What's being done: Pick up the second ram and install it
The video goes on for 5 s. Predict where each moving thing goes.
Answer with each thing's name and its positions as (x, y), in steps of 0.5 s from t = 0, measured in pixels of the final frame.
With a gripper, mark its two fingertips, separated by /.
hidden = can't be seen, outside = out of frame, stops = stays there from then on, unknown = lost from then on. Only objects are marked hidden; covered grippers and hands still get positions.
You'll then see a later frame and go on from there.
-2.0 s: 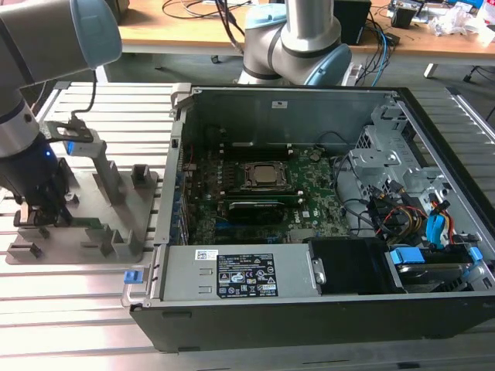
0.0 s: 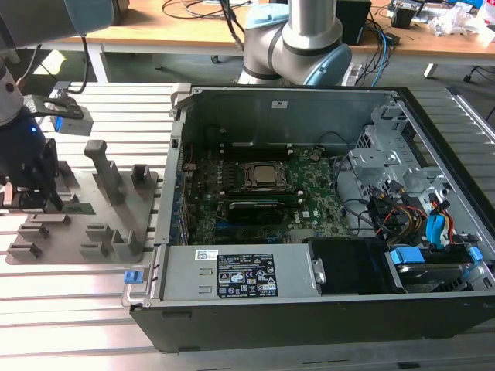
green RAM stick: (49, 208) (45, 204) (42, 199) (39, 195) (36, 190) (32, 185) (25, 175) (18, 164) (11, 153) (4, 143) (24, 141)
black robot gripper: (53, 211)/(57, 205) (50, 207)/(54, 200) (47, 202)/(50, 196) (43, 198)/(47, 191) (40, 193)/(44, 187) (36, 189)/(40, 182) (29, 178)/(33, 172) (22, 167)/(26, 161) (15, 157)/(19, 150) (8, 146)/(12, 139) (28, 144)/(32, 137)

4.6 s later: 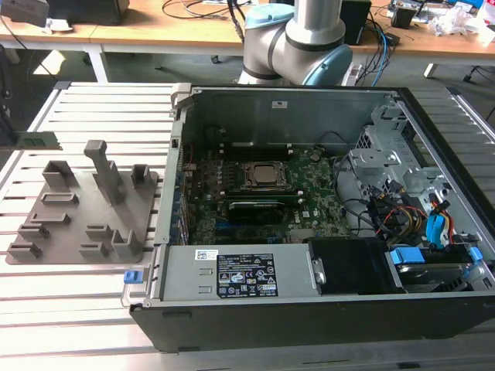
green RAM stick: (2, 141) (29, 140) (56, 140) (83, 140) (110, 140) (136, 140) (162, 140) (189, 140) (213, 140) (245, 140) (255, 136)
black robot gripper: (6, 144)/(11, 137) (34, 144)/(38, 137) (61, 144)/(65, 137) (89, 144)/(92, 137) (116, 145)/(119, 137) (143, 145)/(145, 137) (169, 145)/(171, 137) (196, 145)/(197, 137) (222, 145)/(222, 137) (254, 144)/(253, 136) (264, 140)/(263, 133)

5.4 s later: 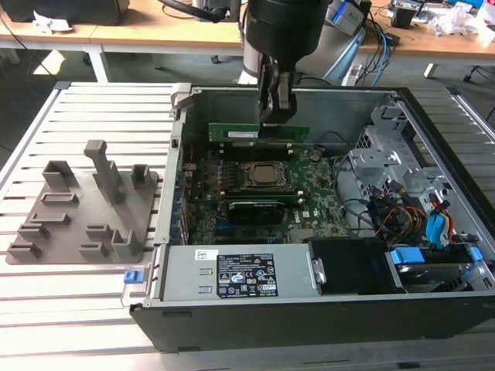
green RAM stick: (259, 133) (270, 134) (280, 141) (285, 144) (285, 144) (284, 148) (283, 153) (282, 157) (281, 162) (279, 166) (278, 170)
black robot gripper: (268, 137)/(267, 130) (279, 138)/(278, 131) (290, 145)/(288, 138) (294, 148)/(292, 141) (294, 148)/(292, 141) (293, 152)/(291, 145) (292, 157)/(291, 150) (291, 161)/(289, 154) (290, 165)/(288, 158) (289, 169)/(287, 162) (287, 173)/(286, 166)

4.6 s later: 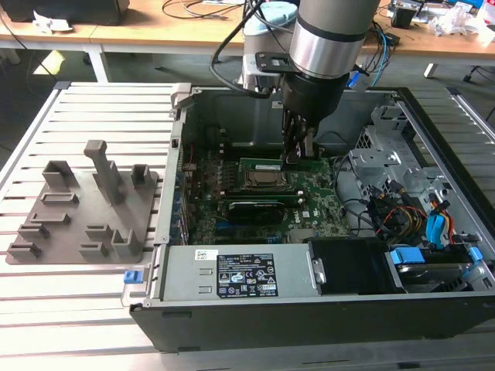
green RAM stick: (279, 167) (278, 171) (276, 175) (271, 179) (266, 184) (264, 186) (263, 188) stops
black robot gripper: (288, 170)/(287, 163) (287, 174)/(286, 167) (286, 177)/(284, 171) (280, 181)/(279, 175) (273, 185)/(273, 179) (271, 188)/(271, 181) (270, 190)/(270, 183) stops

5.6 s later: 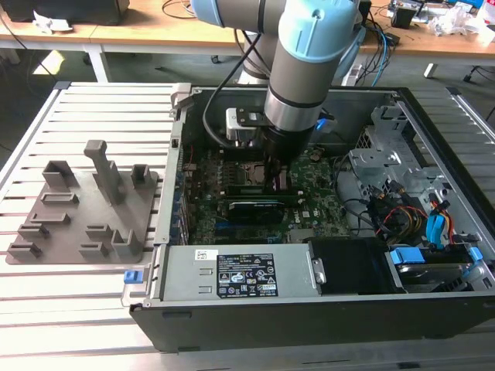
black robot gripper: (269, 193)/(268, 187) (269, 194)/(268, 188) (270, 189)/(269, 181) (271, 179)/(270, 169) (273, 176)/(271, 169) (274, 174)/(273, 169) (289, 179)/(288, 174) (298, 184)/(296, 179) (294, 187)/(293, 183) (272, 185)/(271, 181) (252, 186)/(252, 181)

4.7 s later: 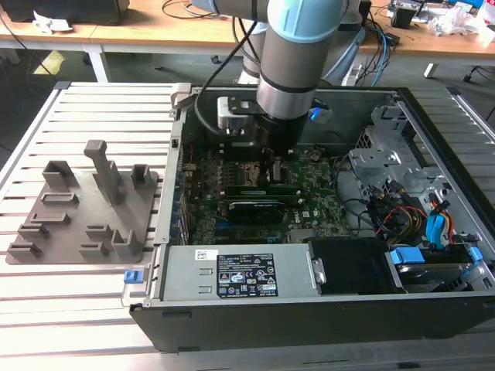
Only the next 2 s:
black robot gripper: (264, 185)/(263, 180) (244, 187)/(244, 182) (243, 187)/(243, 182) (250, 185)/(250, 181) (259, 185)/(258, 181)

